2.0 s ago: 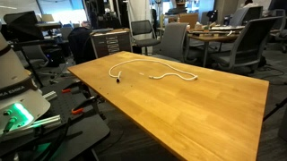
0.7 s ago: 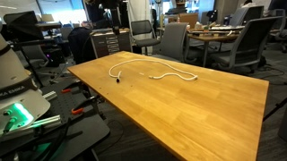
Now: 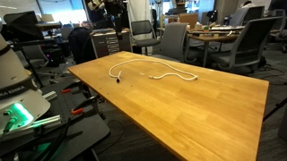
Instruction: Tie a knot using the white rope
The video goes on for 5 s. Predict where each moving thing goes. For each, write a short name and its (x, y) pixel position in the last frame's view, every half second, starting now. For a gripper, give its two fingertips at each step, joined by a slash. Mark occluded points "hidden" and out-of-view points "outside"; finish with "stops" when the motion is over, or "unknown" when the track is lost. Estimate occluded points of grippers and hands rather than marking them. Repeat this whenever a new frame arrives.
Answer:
white rope: (154, 70) (154, 70) (154, 70) (154, 70) (154, 70) (154, 70) (154, 70) (154, 70) (154, 70) (148, 69) (137, 70)
gripper: (121, 40)/(119, 37) (150, 51)/(148, 46) (170, 69)/(168, 64) (161, 78)/(160, 73) (168, 68)/(161, 64) (163, 72)/(158, 68) (158, 79)/(157, 74) (159, 80)/(160, 77) (161, 79)/(161, 78) (145, 68)/(145, 68) (116, 71)/(115, 71)

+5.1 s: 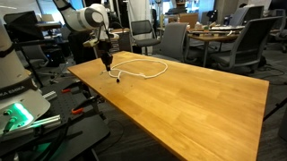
white rope: (134, 70) (125, 69) (120, 69) (115, 69) stops
gripper: (109, 71)/(109, 71) (88, 58)/(87, 58) (72, 45)/(71, 44) (108, 44)/(103, 42) (128, 48)/(120, 47) (126, 54)/(118, 57) (120, 65)/(111, 68) (118, 68)/(110, 70) (115, 72)/(108, 72) (115, 75)/(112, 75) (121, 73)/(117, 73)

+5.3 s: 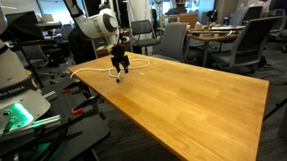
white rope: (115, 69) (115, 69) (115, 68) (114, 65) (113, 63) (114, 61) (115, 60) (115, 62) stops
gripper: (127, 73)/(120, 73) (127, 78)/(124, 77) (127, 72)/(126, 72) (119, 53)/(118, 53) (115, 40)/(115, 40) (113, 36)/(113, 36) (130, 33)/(129, 33) (133, 36)/(133, 36) (137, 34)/(131, 34) (145, 32)/(137, 32) (147, 36)/(139, 39)

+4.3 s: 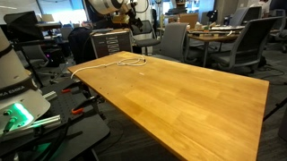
gripper: (141, 31)/(133, 31) (147, 34)/(139, 35) (146, 38)/(138, 41) (144, 46)/(136, 48) (142, 57)/(135, 57) (142, 63)/(137, 62) (144, 65)/(141, 64) (148, 65)/(148, 65) (155, 63)/(155, 62) (161, 57)/(161, 57) (153, 50)/(153, 49)

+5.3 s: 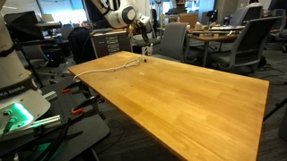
white rope: (120, 64) (116, 65) (114, 66) stops
gripper: (150, 46)/(150, 46) (137, 49)/(137, 49) (125, 55)/(125, 54) (128, 54)/(124, 54) (136, 53)/(128, 56) (132, 58)/(124, 60) (128, 60)/(120, 61) (127, 54)/(120, 55) (130, 55)/(122, 56) (134, 52)/(126, 51) (141, 55)/(133, 54)

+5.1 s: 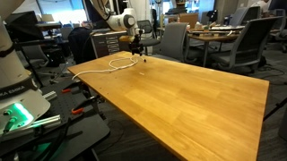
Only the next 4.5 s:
white rope: (114, 67) (114, 67) (118, 64) (122, 61) (127, 59) (134, 60) (141, 61) (144, 63) (143, 67) (141, 68)
gripper: (141, 56)/(134, 55) (140, 58)/(134, 57) (140, 61)/(138, 60) (147, 48)/(146, 48) (158, 29)/(158, 29) (165, 12)/(164, 11) outside outside (164, 27)/(164, 27) (154, 36)/(154, 36)

